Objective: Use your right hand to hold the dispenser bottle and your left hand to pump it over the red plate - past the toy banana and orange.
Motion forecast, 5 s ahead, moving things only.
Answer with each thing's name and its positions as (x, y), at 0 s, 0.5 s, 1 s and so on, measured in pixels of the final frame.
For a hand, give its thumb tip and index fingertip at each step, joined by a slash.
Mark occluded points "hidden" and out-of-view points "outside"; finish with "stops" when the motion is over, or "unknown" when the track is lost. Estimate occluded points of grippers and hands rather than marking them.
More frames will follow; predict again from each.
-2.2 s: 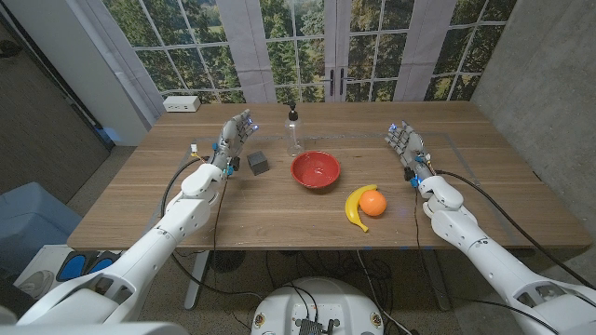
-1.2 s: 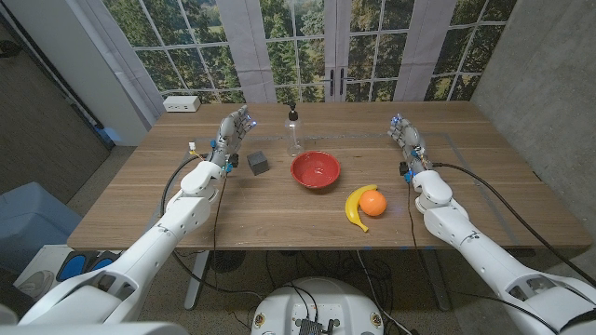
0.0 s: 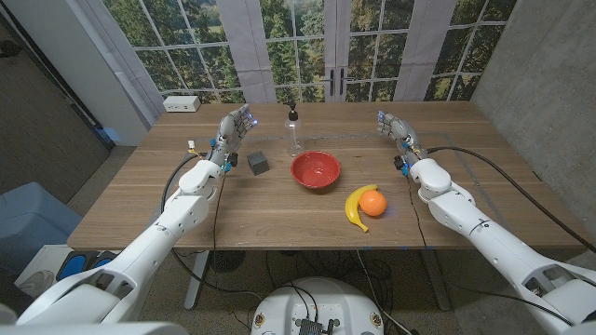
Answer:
right hand: (382, 114)/(380, 114) (376, 116)/(373, 114) (367, 118)/(364, 114) (359, 119)/(358, 115) (352, 118)/(354, 115) (345, 119)/(350, 115) (337, 120)/(344, 115) (331, 121)/(337, 115) (325, 121)/(332, 115) (320, 122)/(327, 114) (315, 123)/(322, 114)

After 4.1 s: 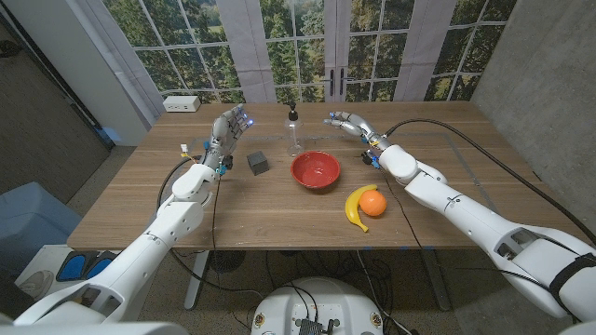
left hand: (235, 112)/(241, 105) (233, 112)/(240, 105) (232, 112)/(240, 105) (231, 112)/(238, 105) (230, 112)/(237, 105) (228, 113)/(235, 106) (226, 113)/(234, 106) stops
right hand: (324, 121)/(331, 114) (319, 122)/(326, 114) (314, 123)/(321, 114) (309, 123)/(317, 114) (306, 124)/(313, 114) (302, 124)/(308, 113) (299, 124)/(305, 113) (297, 124)/(302, 112) (295, 125)/(299, 112) stops

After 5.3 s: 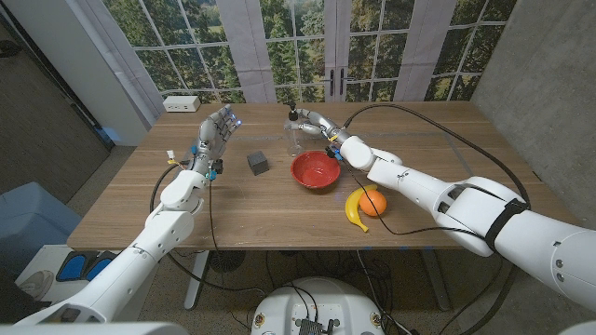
clear pump dispenser bottle: (294, 133) (294, 133) (292, 134) (292, 135) (293, 135) (296, 131) (298, 127) (298, 122) (301, 118) (305, 115) (311, 114)
right hand: (292, 128)/(294, 113) (298, 129)/(292, 114) (296, 131)/(287, 118) (288, 131)/(285, 121) (286, 131)/(286, 122) (288, 127)/(287, 117) (289, 121)/(288, 112) (290, 116)/(288, 107) (291, 112)/(290, 103) (295, 110)/(294, 100) (302, 109)/(300, 99)

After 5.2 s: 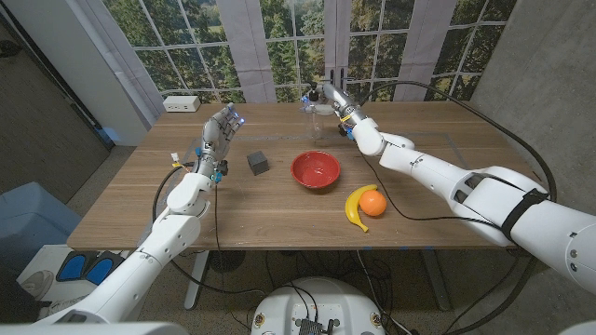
clear pump dispenser bottle: (315, 114) (324, 114) (332, 114) (337, 114) (343, 114) (350, 116) (355, 119) (359, 124) (364, 128) (368, 133) (370, 137)
right hand: (305, 109)/(304, 99) (316, 109)/(315, 99) (323, 108)/(323, 99) (329, 108)/(329, 99) (335, 109)/(335, 99) (342, 110)/(341, 101) (348, 113)/(347, 104) (353, 117)/(352, 107) (357, 121)/(356, 111) (360, 126)/(360, 115) (362, 130)/(362, 118)

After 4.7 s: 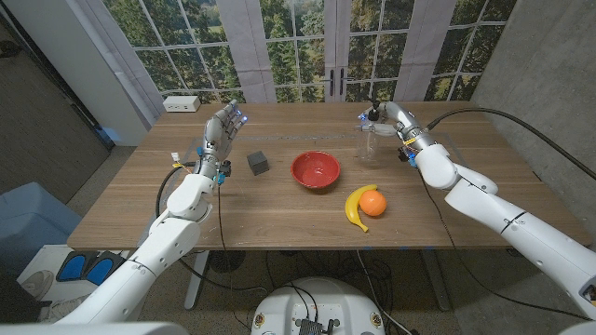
clear pump dispenser bottle: (369, 135) (372, 138) (371, 140) (364, 139) (357, 137) (350, 136) (345, 135) stops
left hand: (231, 108)/(237, 101) (231, 108)/(237, 100) (231, 108)/(237, 100) (231, 108)/(237, 100) (231, 108)/(237, 100) (231, 108)/(237, 100) (231, 108)/(237, 100) (232, 107)/(237, 99) (233, 106)/(237, 98) (241, 102)/(244, 93) (252, 95)/(254, 84)
right hand: (361, 128)/(361, 116) (363, 131)/(363, 119) (362, 133)/(362, 121) (356, 132)/(355, 120) (349, 131)/(347, 119) (342, 130)/(340, 118) (335, 131)/(333, 119) (329, 133)/(329, 120) (324, 136)/(325, 122) stops

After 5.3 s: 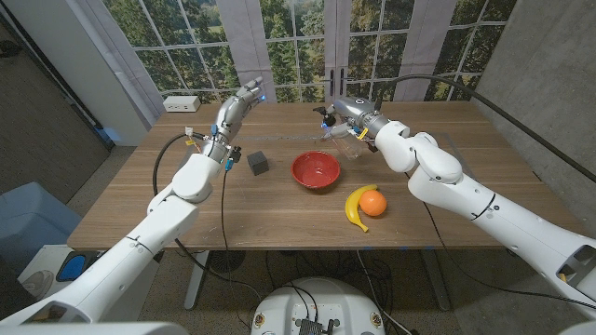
left hand: (259, 90)/(261, 79) (277, 86)/(277, 70) (293, 85)/(292, 66) (309, 84)/(308, 63) (321, 86)/(319, 62) (332, 90)/(330, 66) (337, 90)/(337, 70) (339, 89)/(340, 71) (337, 85)/(337, 67) (326, 75)/(325, 55) (318, 68)/(316, 47)

